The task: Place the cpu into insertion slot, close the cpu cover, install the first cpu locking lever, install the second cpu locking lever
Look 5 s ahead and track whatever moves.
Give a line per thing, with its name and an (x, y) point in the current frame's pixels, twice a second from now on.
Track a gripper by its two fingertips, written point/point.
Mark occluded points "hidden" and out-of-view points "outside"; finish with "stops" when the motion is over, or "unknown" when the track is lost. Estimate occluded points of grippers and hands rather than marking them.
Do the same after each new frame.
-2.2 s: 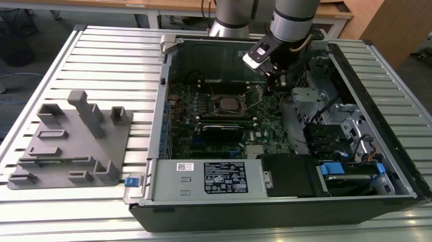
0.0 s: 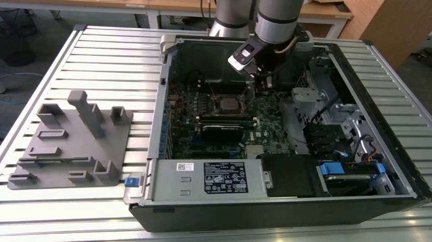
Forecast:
gripper: (256, 102)/(255, 102) (252, 103)/(252, 103) (248, 104)/(248, 104) (245, 104)/(245, 104) (243, 105)/(243, 105) stops

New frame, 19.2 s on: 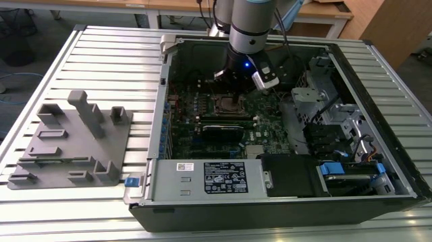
gripper: (234, 107)/(234, 107) (231, 107)/(231, 107) (227, 108)/(227, 108) (225, 108)/(225, 108) (222, 109)/(222, 109) stops

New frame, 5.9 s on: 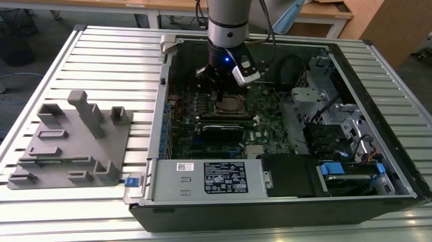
gripper: (220, 106)/(220, 106) (220, 106)/(220, 106) (224, 106)/(224, 106) (229, 106)/(229, 106) (231, 106)/(231, 106) (232, 106)/(231, 106) (232, 106)/(231, 106) (232, 105)/(232, 105) (232, 103)/(232, 103) (233, 101)/(232, 101) (233, 98)/(233, 98)

